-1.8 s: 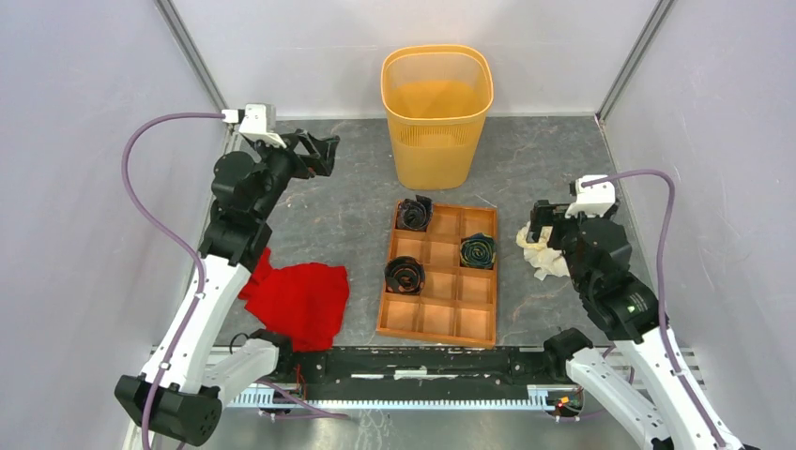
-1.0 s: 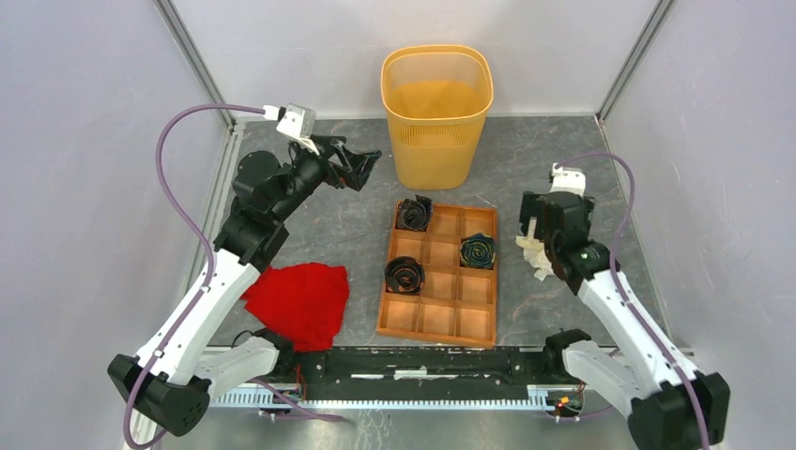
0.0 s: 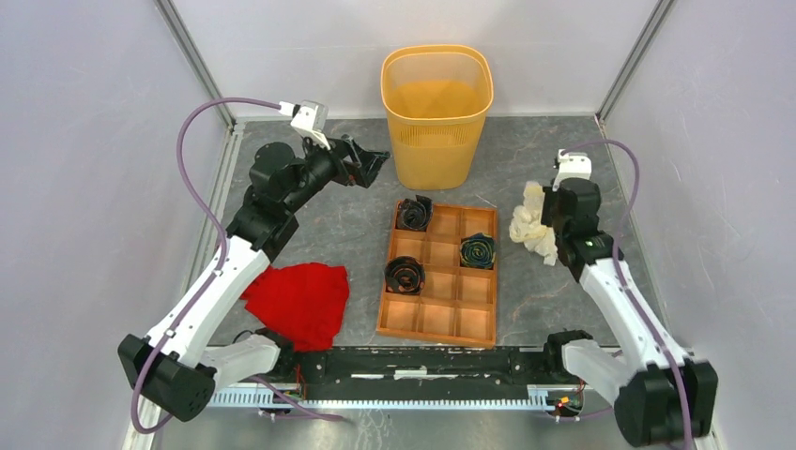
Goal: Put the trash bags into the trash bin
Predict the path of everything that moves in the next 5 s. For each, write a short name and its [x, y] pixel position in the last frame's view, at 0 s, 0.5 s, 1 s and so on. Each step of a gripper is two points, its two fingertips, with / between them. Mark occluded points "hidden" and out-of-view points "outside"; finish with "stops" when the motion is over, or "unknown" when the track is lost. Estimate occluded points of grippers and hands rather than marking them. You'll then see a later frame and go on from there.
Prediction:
pale yellow translucent trash bag: [534, 225] [530, 217] [525, 214] [521, 221] [525, 227] [503, 211] [451, 192] [424, 211] [399, 212] [372, 208] [376, 225]
robot's left gripper: [357, 143]/[387, 152] [389, 155]/[412, 160] [440, 194]/[455, 198] [495, 273]/[508, 272] [520, 268]/[534, 266] [502, 243]/[502, 243] [434, 224]/[434, 224] [401, 249]/[401, 249] [384, 255]/[384, 255] [334, 232]/[338, 232] [334, 237]/[366, 237]
robot's right gripper: [553, 202]/[553, 202] [549, 189]/[549, 189] [546, 185]/[546, 185] [548, 198]/[548, 198] [552, 204]/[552, 204] [569, 212]/[569, 212] [503, 234]/[536, 206] [459, 214]/[478, 185] [426, 226]/[431, 214] [421, 223]/[421, 223] [417, 221]/[417, 221]

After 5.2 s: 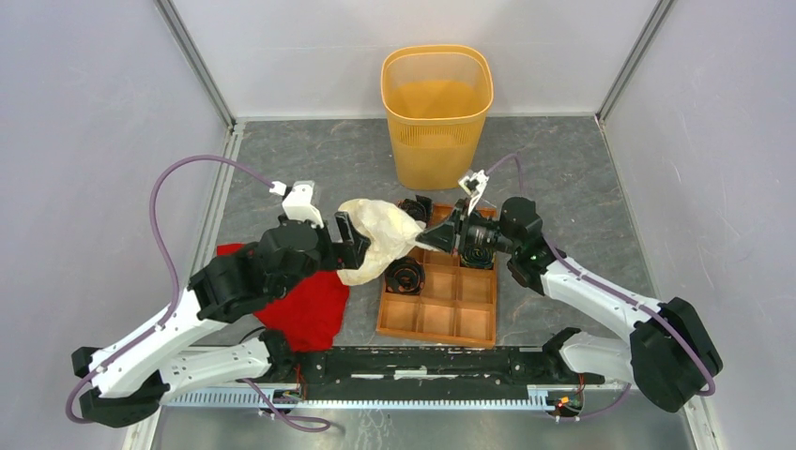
pale yellow translucent trash bag: [378, 237] [383, 266] [382, 257] [355, 222] [352, 227] [350, 237] [344, 240] [340, 244] [361, 247] [367, 261] [353, 249]
robot's left gripper: [331, 238]/[367, 238] [325, 229]/[355, 222] [347, 243]/[361, 240] [334, 204]/[334, 204] [345, 202]/[345, 202] [322, 196]/[322, 196] [323, 200]/[323, 200] [335, 206]/[335, 206] [324, 228]/[349, 217] [353, 250]/[365, 247] [344, 240]/[344, 240]
robot's right gripper: [417, 237]/[417, 237] [427, 259]/[427, 259] [428, 255]/[428, 255] [417, 221]/[417, 221] [408, 205]/[420, 197] [427, 230]/[451, 209] [343, 250]/[363, 221] [331, 221]/[338, 214] [374, 216]/[374, 216] [375, 223]/[375, 223] [404, 197]/[409, 195]

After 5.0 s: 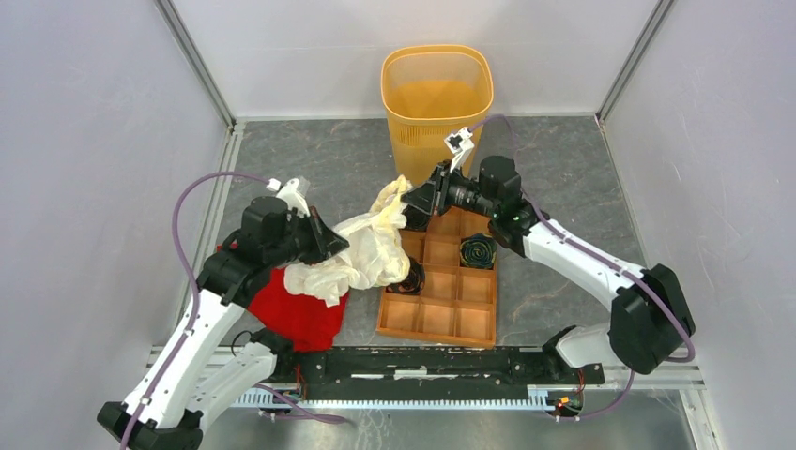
pale yellow translucent trash bag: [354, 250] [341, 234] [347, 235] [363, 234] [369, 234] [369, 229] [365, 212] [330, 223] [349, 220] [354, 238] [345, 229]
robot's left gripper: [347, 243]/[347, 243] [332, 227]/[332, 227] [336, 228]/[336, 228] [326, 213]/[335, 212] [334, 258]/[363, 255] [349, 274]/[375, 271] [360, 256]/[360, 256] [360, 230]/[360, 230] [370, 233]/[370, 233] [367, 248]/[367, 248] [331, 212]/[331, 212]
robot's right gripper: [401, 198]/[403, 196] [396, 236]/[416, 211] [396, 226]/[396, 226] [415, 235]/[415, 235] [410, 222]/[410, 222] [404, 205]/[404, 205] [400, 193]/[400, 193] [411, 203]/[429, 184] [404, 214]/[414, 196] [398, 213]/[399, 210] [403, 213]/[403, 213]

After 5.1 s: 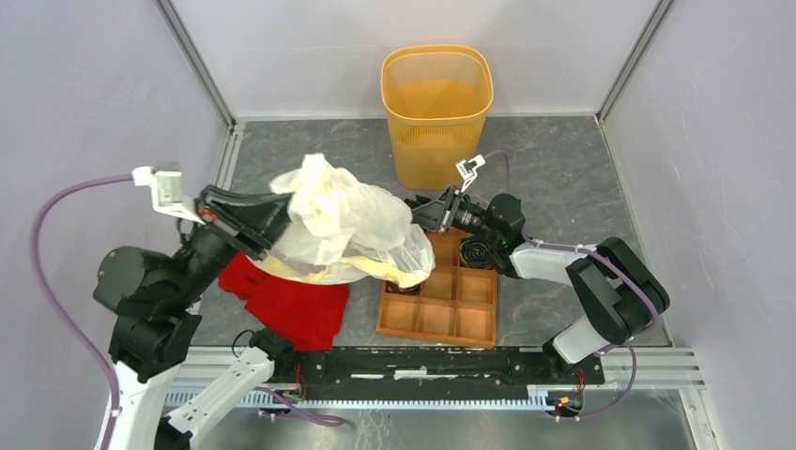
pale yellow translucent trash bag: [343, 227] [326, 208] [316, 208] [329, 219] [303, 221] [256, 225] [267, 235] [285, 233] [305, 224] [321, 215] [333, 214]
orange compartment tray: [439, 272] [439, 272] [439, 272] [439, 272] [439, 272] [440, 273] [449, 274] [484, 273] [505, 271] stops
black roll with loose end: [414, 214] [414, 214] [414, 214] [414, 214] [414, 214] [415, 214] [426, 213] [479, 208] [511, 206] stops
black roll: [404, 275] [404, 275] [404, 275] [404, 275] [404, 275] [405, 275] [412, 274] hidden hidden [469, 250] [469, 250]
dark green patterned roll: [478, 251] [478, 251] hidden hidden hidden [478, 251] [488, 252] [526, 263] [547, 270] stops
robot's left gripper: [307, 187]/[307, 187] [277, 140]/[277, 140] [287, 150]/[287, 150] [337, 168]/[337, 168] [282, 168]/[282, 168] [249, 180]/[249, 180] [253, 184]/[253, 184] [274, 182]/[274, 182] [325, 178]/[325, 178] [337, 173]/[337, 173] [340, 167]/[340, 167]
robot's right gripper: [402, 215]/[403, 215] [416, 209]/[439, 197] [414, 222]/[436, 200] [357, 228]/[377, 197] [369, 242]/[393, 219] [352, 281]/[370, 254] [371, 280]/[390, 254] [427, 256]/[452, 235] [407, 262]/[429, 234] [315, 296]/[327, 261] [313, 277]/[326, 247]

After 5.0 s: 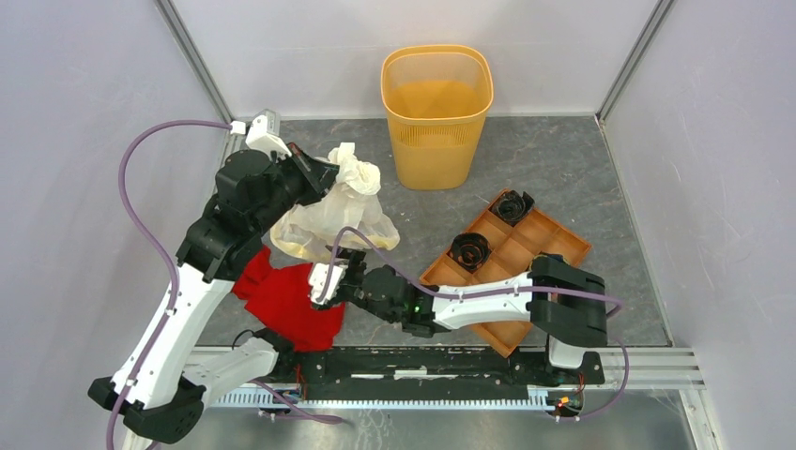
pale yellow translucent trash bag: [333, 214] [333, 219] [348, 221] [390, 218] [410, 231] [415, 231] [414, 234] [415, 234] [401, 235] [370, 219] [288, 160]
robot's left gripper: [340, 167]/[340, 167] [346, 172]/[346, 172] [330, 173]/[357, 166] [291, 180]/[326, 175] [328, 257]/[359, 250] [349, 259]/[374, 251] [345, 257]/[367, 249] [349, 241]/[367, 235] [353, 237]/[353, 237] [322, 241]/[322, 241] [180, 141]/[180, 141]
robot's right gripper: [312, 277]/[326, 246] [319, 283]/[329, 251] [320, 263]/[320, 263] [393, 215]/[393, 215] [440, 213]/[440, 213] [455, 210]/[455, 210] [457, 215]/[457, 215] [458, 216]/[458, 216] [452, 222]/[452, 222] [416, 226]/[416, 226] [383, 150]/[383, 150]

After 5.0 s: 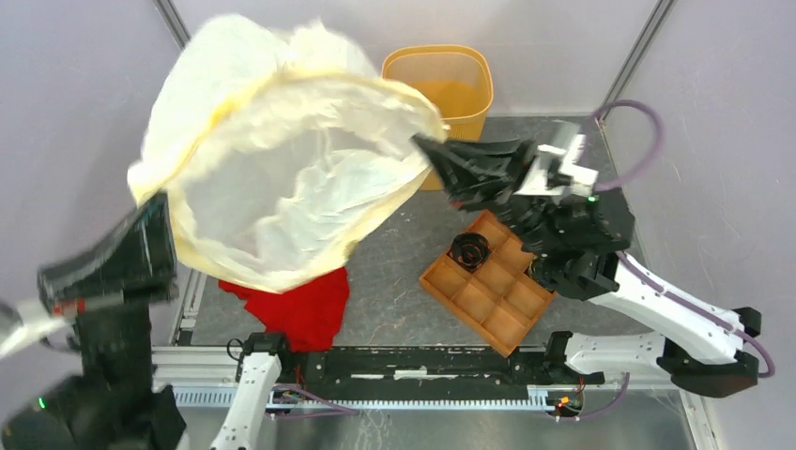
pale yellow translucent trash bag: [281, 155] [326, 233] [321, 148] [346, 203] [308, 212] [322, 245] [342, 255] [352, 256] [357, 258] [356, 253] [356, 250]
robot's left gripper: [171, 167]/[171, 167] [282, 225]/[282, 225] [215, 168]/[215, 168] [233, 176]/[233, 176] [252, 206]/[252, 206] [288, 172]/[288, 172] [383, 198]/[383, 198] [390, 206]/[390, 206] [379, 206]/[379, 206] [369, 199]/[369, 199] [369, 199]/[369, 199]
robot's right gripper: [402, 138]/[402, 138] [386, 247]/[386, 247] [406, 145]/[406, 145] [390, 213]/[390, 213] [404, 248]/[404, 248] [395, 232]/[395, 232] [393, 225]/[393, 224] [399, 223]/[402, 222] [404, 246]/[418, 234] [429, 244]/[455, 225] [440, 238]/[466, 221]

